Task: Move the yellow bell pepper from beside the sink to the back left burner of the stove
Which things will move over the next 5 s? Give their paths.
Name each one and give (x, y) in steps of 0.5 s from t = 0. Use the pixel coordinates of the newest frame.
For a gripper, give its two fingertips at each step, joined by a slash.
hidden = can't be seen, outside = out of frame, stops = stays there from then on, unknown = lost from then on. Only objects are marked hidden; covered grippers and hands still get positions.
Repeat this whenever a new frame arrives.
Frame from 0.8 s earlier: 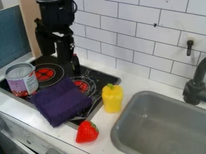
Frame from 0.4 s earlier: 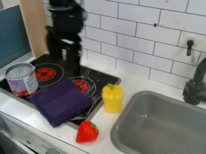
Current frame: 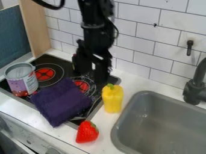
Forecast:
yellow bell pepper: (113, 98) (113, 98) (113, 98) (113, 98) (114, 99) (114, 88) (102, 72) (71, 60) (40, 47) stops
black robot gripper: (84, 73)/(101, 82) (97, 74)/(113, 86) (101, 77)/(116, 89) (103, 81)/(117, 92) (111, 85)/(117, 89) (111, 74)/(115, 77) (97, 59)/(101, 62) (65, 48)/(69, 50) (33, 37)/(36, 38) (32, 36)/(36, 37) (33, 38)/(37, 39)

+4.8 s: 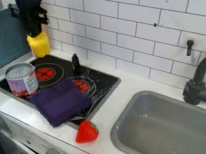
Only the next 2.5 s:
yellow bell pepper: (39, 44) (41, 50) (42, 54) (42, 55) (42, 56) (41, 58)
black robot gripper: (32, 36)/(36, 36) (34, 42)/(39, 42) (36, 46)/(41, 46) (37, 47)/(42, 46) (34, 44)/(43, 44) (30, 40)/(45, 42)

